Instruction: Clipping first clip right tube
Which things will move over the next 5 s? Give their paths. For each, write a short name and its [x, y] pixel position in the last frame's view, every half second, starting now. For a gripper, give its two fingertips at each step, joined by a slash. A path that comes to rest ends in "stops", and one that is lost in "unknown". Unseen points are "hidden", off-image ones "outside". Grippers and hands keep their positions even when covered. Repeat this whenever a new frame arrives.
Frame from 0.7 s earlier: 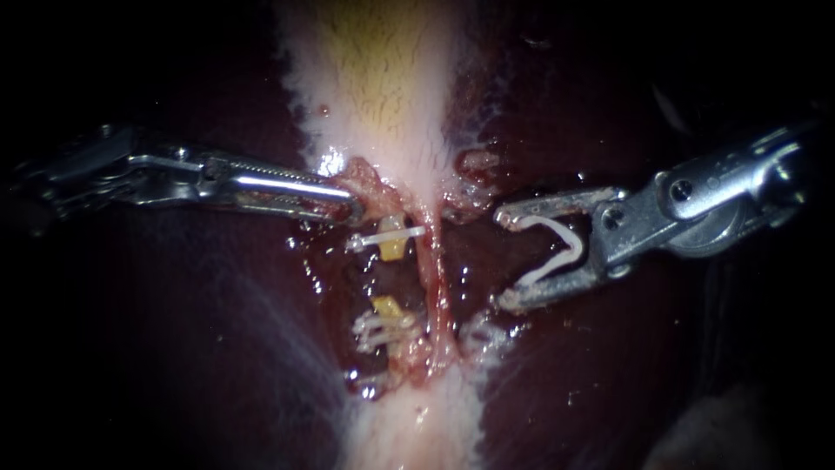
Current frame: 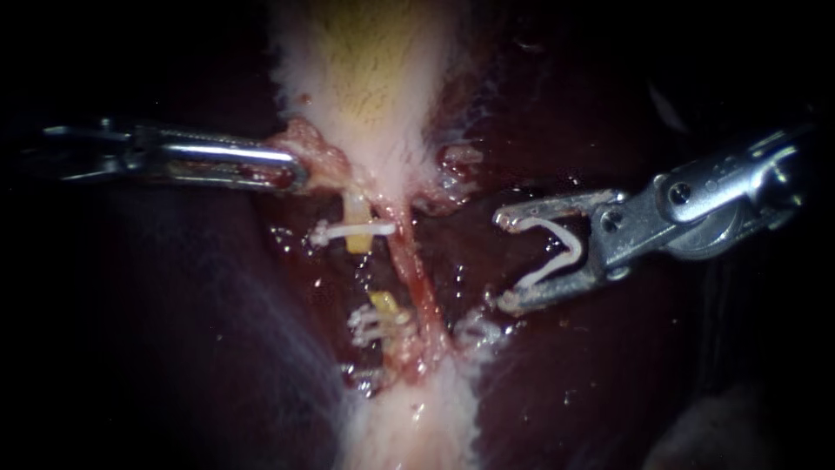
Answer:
white surgical clip: [552, 251] [519, 259] [487, 268] [454, 277] [421, 285] [416, 321] [414, 337] [411, 352] [409, 365] [405, 371] [399, 362]
red tube (cystic artery): [414, 275] [410, 271] [406, 267] [401, 265] [395, 265] [391, 274] [391, 280] [390, 286] [387, 293] stops
left gripper: [307, 167]/[303, 179] [302, 164]/[298, 176] [297, 162]/[294, 173] [295, 159]/[293, 171] [296, 157]/[294, 168] [296, 154]/[294, 166] [296, 148]/[293, 160] [295, 142]/[292, 154] stops
right gripper: [497, 217]/[498, 303] [470, 227]/[469, 309] [444, 237]/[440, 315] [417, 244]/[401, 321] [395, 247]/[359, 326] [384, 292]/[359, 368] [377, 310]/[359, 382] [371, 328]/[359, 395] [370, 344]/[356, 412] [368, 356]/[353, 419] [356, 360]/[345, 399]

